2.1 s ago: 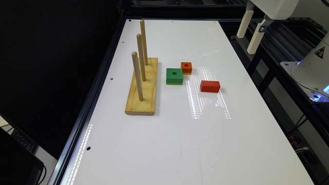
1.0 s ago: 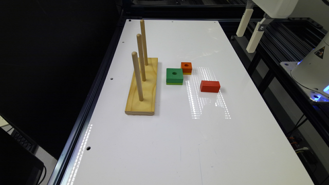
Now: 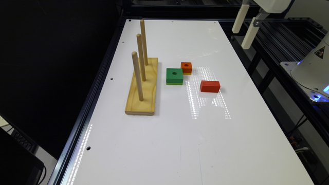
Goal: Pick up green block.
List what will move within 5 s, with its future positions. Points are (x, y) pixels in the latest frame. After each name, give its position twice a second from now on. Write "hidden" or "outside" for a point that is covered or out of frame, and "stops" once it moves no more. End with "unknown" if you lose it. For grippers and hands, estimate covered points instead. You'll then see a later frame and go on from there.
gripper: (240, 38) (231, 40) (229, 40) (225, 38) (211, 39) (202, 41) (199, 39) (191, 40) (186, 40) (183, 48) (183, 48)

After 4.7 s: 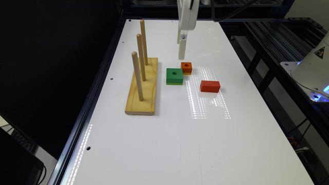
gripper: (183, 48) (183, 50) (181, 55) (178, 55) (178, 58) (176, 65) (177, 67) (177, 68) (177, 75) stops

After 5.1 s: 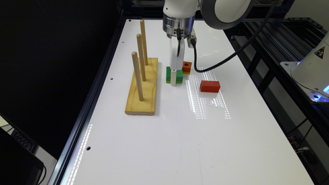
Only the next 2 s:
green block with yellow base: (174, 75) (175, 66) (176, 56) (178, 45) (180, 35)
gripper: (176, 75) (176, 67) (177, 56) (179, 45) (181, 38)

